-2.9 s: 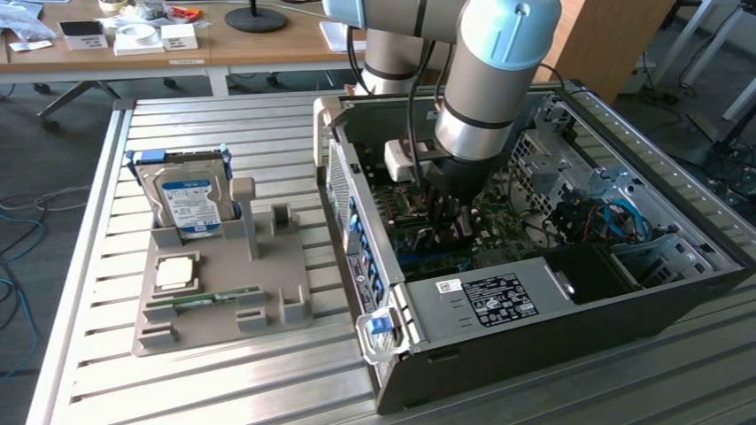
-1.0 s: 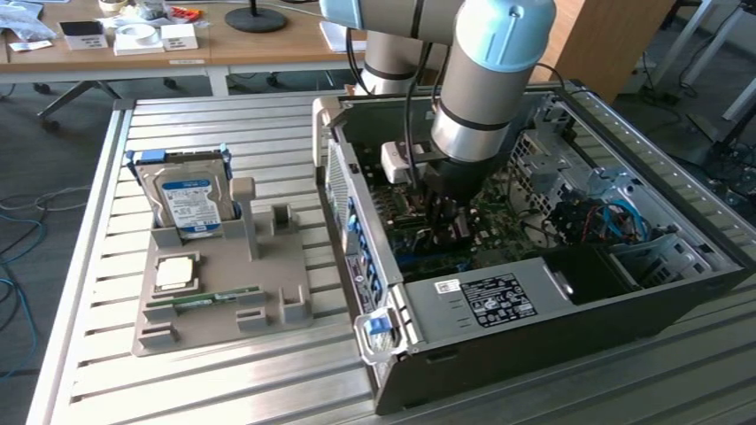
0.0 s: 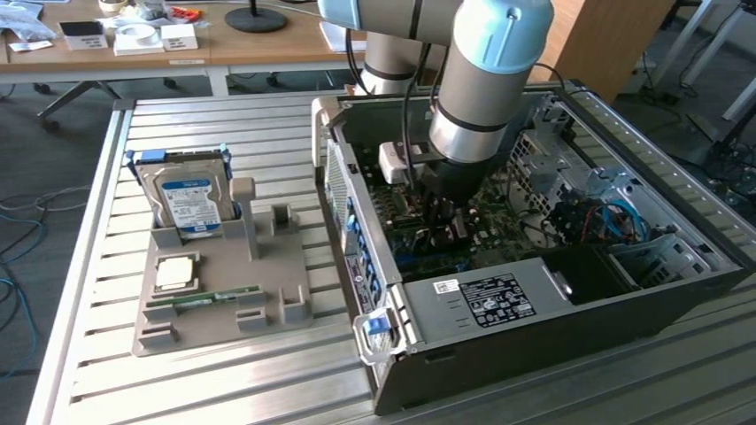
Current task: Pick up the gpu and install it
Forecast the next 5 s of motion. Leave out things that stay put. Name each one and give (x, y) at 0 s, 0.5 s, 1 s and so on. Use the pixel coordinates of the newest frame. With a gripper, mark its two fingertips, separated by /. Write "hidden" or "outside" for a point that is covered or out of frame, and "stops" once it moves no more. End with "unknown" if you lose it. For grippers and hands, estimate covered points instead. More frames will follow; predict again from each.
gripper: (427, 236)/(431, 246) (426, 232)/(433, 250) (426, 231)/(433, 248) (428, 226)/(435, 243) stops

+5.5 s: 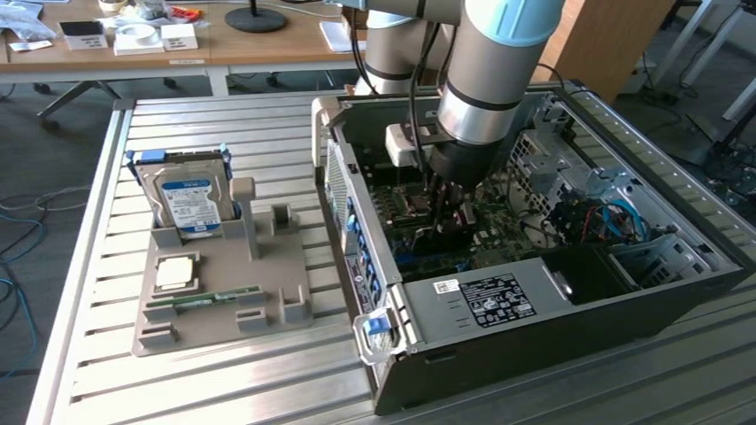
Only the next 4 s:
gripper: (433, 225)/(437, 235) (433, 226)/(436, 235) (432, 226)/(436, 236) (432, 227)/(436, 236) (431, 227)/(436, 241) (429, 222)/(439, 245) (428, 220)/(440, 247) (429, 217)/(441, 244) (431, 210)/(443, 237)

